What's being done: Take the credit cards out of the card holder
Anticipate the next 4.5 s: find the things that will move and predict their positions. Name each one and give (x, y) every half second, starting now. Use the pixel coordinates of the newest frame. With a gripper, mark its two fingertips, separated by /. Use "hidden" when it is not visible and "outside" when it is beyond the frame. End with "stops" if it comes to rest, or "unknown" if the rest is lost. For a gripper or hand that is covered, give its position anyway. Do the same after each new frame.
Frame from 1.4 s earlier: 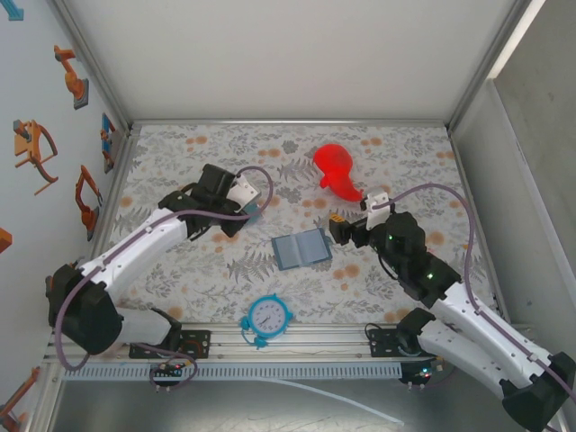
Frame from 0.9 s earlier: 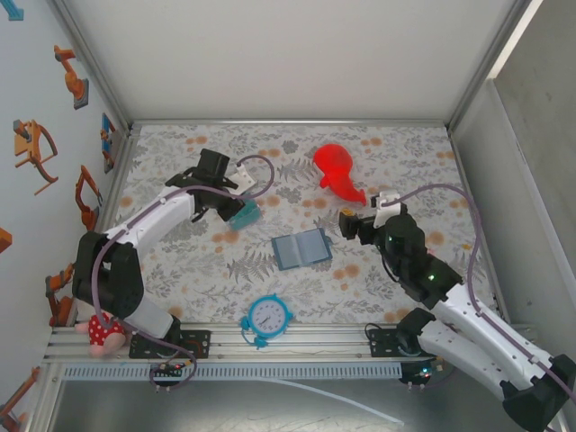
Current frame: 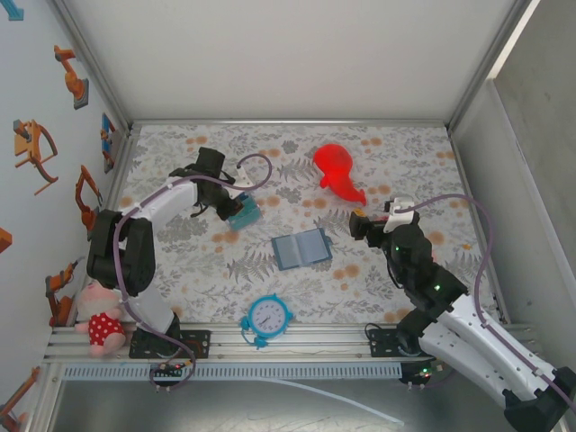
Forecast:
robot's left gripper: (239, 208)/(239, 208) (239, 204)/(242, 209) (230, 188)/(242, 203) (187, 196)/(218, 209) (155, 214)/(189, 215) (148, 214)/(181, 211) (160, 205)/(191, 204) stops
robot's right gripper: (358, 209)/(394, 208) (358, 209)/(394, 208) (360, 210)/(396, 209) (372, 211)/(409, 214) (385, 220)/(422, 226) (401, 211)/(435, 220) (411, 203)/(443, 214) (401, 206)/(432, 214) (391, 197)/(421, 201) (391, 197)/(421, 202)

